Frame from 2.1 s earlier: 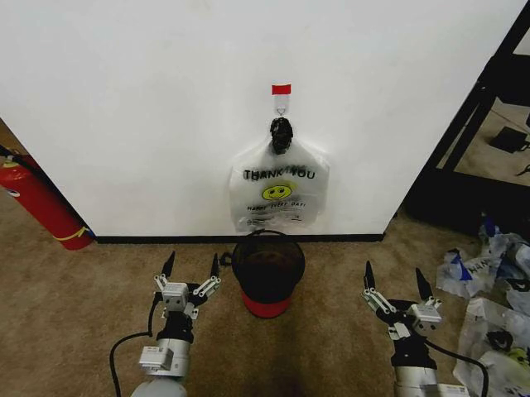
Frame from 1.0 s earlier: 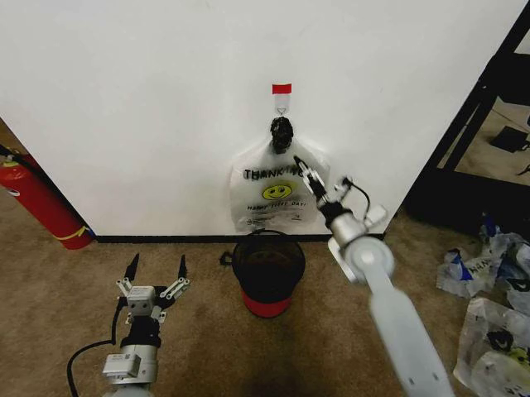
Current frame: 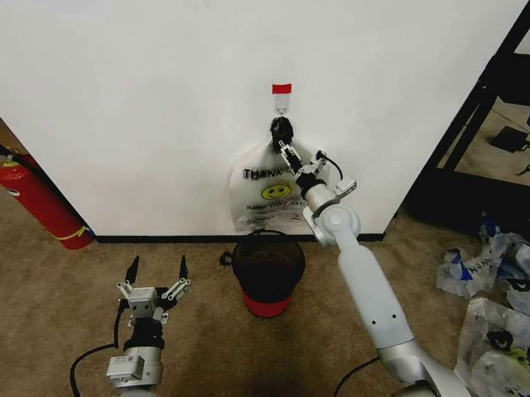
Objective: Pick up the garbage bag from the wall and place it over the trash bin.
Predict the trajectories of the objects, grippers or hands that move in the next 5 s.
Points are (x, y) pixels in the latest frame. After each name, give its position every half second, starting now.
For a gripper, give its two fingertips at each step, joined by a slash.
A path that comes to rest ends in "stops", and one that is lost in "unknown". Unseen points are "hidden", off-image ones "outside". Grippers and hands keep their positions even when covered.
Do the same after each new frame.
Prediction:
translucent plastic bag with blue handles: (279, 185) (279, 185) (280, 185) (280, 187) (287, 193) (295, 198) (304, 203) (300, 211) (299, 203) (299, 195) (300, 194)
robot's left gripper: (139, 258)/(181, 256) (140, 258)/(182, 256) (141, 258)/(183, 256) (149, 256)/(190, 255) (161, 253)/(202, 253) (167, 250)/(207, 251) (169, 246)/(209, 248) (174, 247)/(213, 249) (203, 233)/(240, 239) (263, 202)/(296, 205) (297, 198)/(330, 206)
robot's right gripper: (284, 147)/(279, 137) (284, 144)/(284, 144) (291, 149)/(291, 149) (294, 188)/(294, 188) (311, 220)/(311, 220) (317, 248)/(317, 248) (314, 286)/(314, 286) (314, 305)/(314, 305) (339, 256)/(339, 256) (343, 240)/(343, 240) (346, 241)/(346, 241)

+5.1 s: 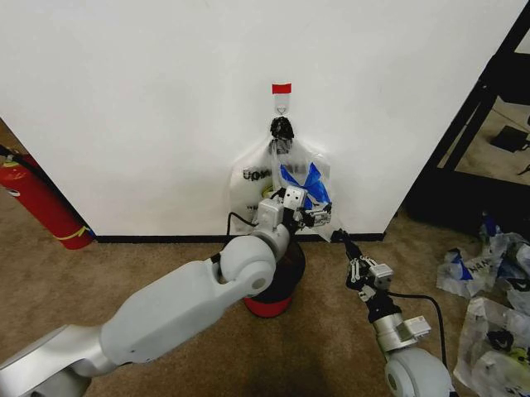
translucent plastic bag with blue handles: (301, 194) (302, 193) (301, 193) (294, 196) (290, 197) (290, 197) (290, 197) (290, 198) (299, 201) (304, 210) (300, 226)
robot's left gripper: (297, 193)/(329, 202) (299, 200)/(315, 204) (305, 197)/(305, 197) (290, 197)/(290, 197) (289, 203)/(289, 203) (287, 199)/(287, 199) (286, 198)/(286, 198) (279, 197)/(279, 197) (266, 218)/(266, 218) (263, 230)/(264, 230) (258, 238)/(258, 238)
robot's right gripper: (348, 241)/(348, 241) (351, 240)/(351, 240) (352, 239)/(352, 239) (380, 244)/(365, 246) (383, 205)/(352, 216) (332, 191)/(306, 207) (307, 191)/(295, 198) (309, 195)/(309, 195) (338, 211)/(338, 211) (346, 232)/(346, 232) (345, 237)/(344, 237)

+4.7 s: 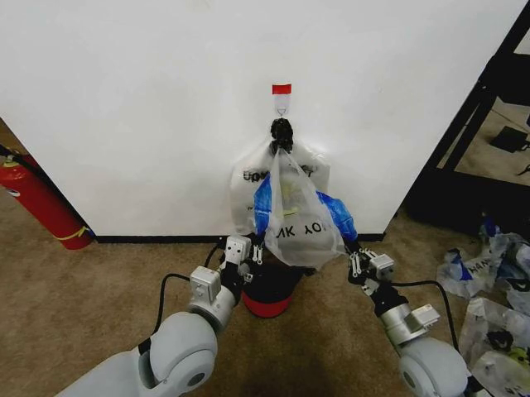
translucent plastic bag with blue handles: (303, 218) (297, 232) (296, 232) (294, 231) (293, 229) (286, 230) (267, 239) (270, 249) (273, 260) (272, 269) (273, 271)
robot's left gripper: (262, 233)/(262, 233) (257, 249)/(257, 249) (253, 223)/(253, 223) (241, 201)/(242, 201) (230, 211)/(230, 211) (240, 208)/(240, 208) (220, 220)/(220, 220) (232, 266)/(232, 266) (227, 281)/(228, 281) (227, 297)/(227, 297) (230, 294)/(230, 294)
robot's right gripper: (345, 234)/(345, 234) (342, 248)/(342, 248) (348, 222)/(348, 222) (341, 197)/(341, 197) (320, 197)/(320, 197) (324, 186)/(324, 186) (299, 220)/(298, 220) (313, 254)/(313, 253) (326, 275)/(326, 275) (324, 283)/(324, 283) (321, 280)/(321, 280)

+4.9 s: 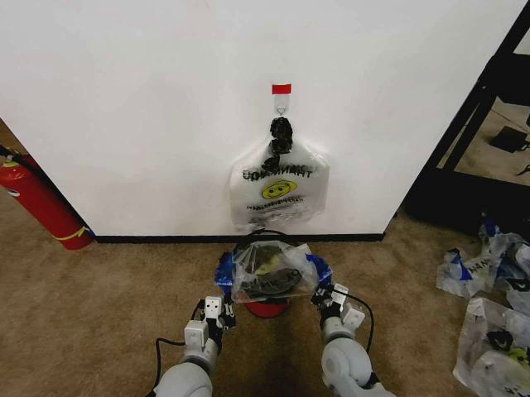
robot's left gripper: (230, 295)/(230, 295) (234, 292)/(234, 292) (233, 295)/(239, 296) (222, 292)/(247, 296) (205, 278)/(240, 281) (211, 250)/(245, 258) (215, 247)/(247, 254) (215, 248)/(247, 254) (216, 248)/(249, 255) (247, 217)/(278, 236) (266, 233)/(290, 257)
robot's right gripper: (321, 282)/(321, 282) (320, 274)/(320, 274) (327, 275)/(321, 272) (347, 277)/(325, 269) (347, 284)/(318, 274) (307, 278)/(281, 266) (305, 283)/(285, 273) (297, 279)/(291, 276) (300, 276)/(299, 276) (298, 260)/(298, 260) (293, 260)/(293, 260)

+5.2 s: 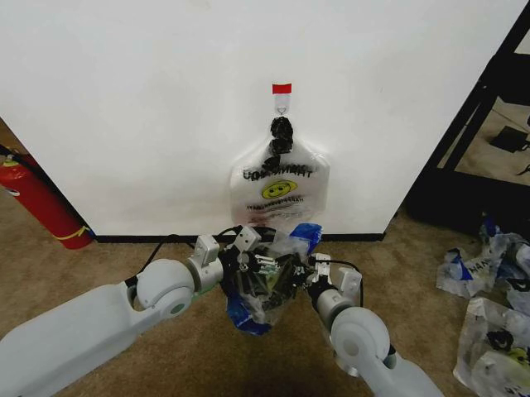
translucent plastic bag with blue handles: (271, 279) (271, 280) (270, 282) (264, 278) (256, 273) (254, 268) (266, 262) (287, 253) (297, 250) stops
black mesh trash bin with red base: (258, 267) (258, 268) (258, 271) (255, 271) (255, 265) (257, 261) (270, 257) (291, 250) (302, 248) stops
robot's left gripper: (267, 232)/(288, 252) (272, 242)/(281, 250) (279, 248)/(279, 248) (257, 217)/(258, 217) (216, 221)/(216, 221) (220, 241)/(220, 241) (198, 214)/(210, 221) (198, 231)/(227, 232) (229, 273)/(253, 262) (258, 284)/(274, 279) (265, 281)/(268, 280)
robot's right gripper: (295, 262)/(295, 261) (295, 263)/(295, 262) (295, 265)/(294, 265) (291, 268)/(291, 268) (294, 259)/(294, 259) (299, 249)/(299, 249) (300, 253)/(300, 253) (328, 254)/(328, 254) (337, 253)/(337, 253) stops

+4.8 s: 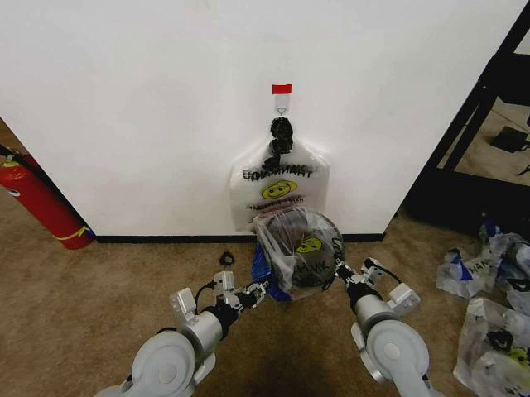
translucent plastic bag with blue handles: (296, 253) (295, 253) (291, 251) (290, 252) (286, 254) (286, 253) (288, 252) (285, 254) stops
black mesh trash bin with red base: (301, 249) (300, 251) (296, 251) (293, 251) (291, 251) (293, 250) (295, 250) (291, 251) stops
robot's left gripper: (263, 281)/(271, 278) (260, 280)/(260, 280) (255, 288)/(255, 288) (260, 291)/(260, 291) (249, 298)/(255, 298) (212, 282)/(236, 283) (229, 253)/(253, 259) (245, 241)/(251, 245) (275, 245)/(275, 245) (283, 257)/(283, 257) (283, 257)/(283, 257)
robot's right gripper: (338, 256)/(337, 255) (336, 258)/(336, 257) (334, 257)/(334, 256) (331, 260)/(331, 260) (325, 260)/(325, 260) (332, 257)/(332, 256) (328, 256)/(328, 256) (317, 256)/(317, 255) (319, 256)/(319, 256) (324, 256)/(323, 256) (324, 253)/(324, 253)

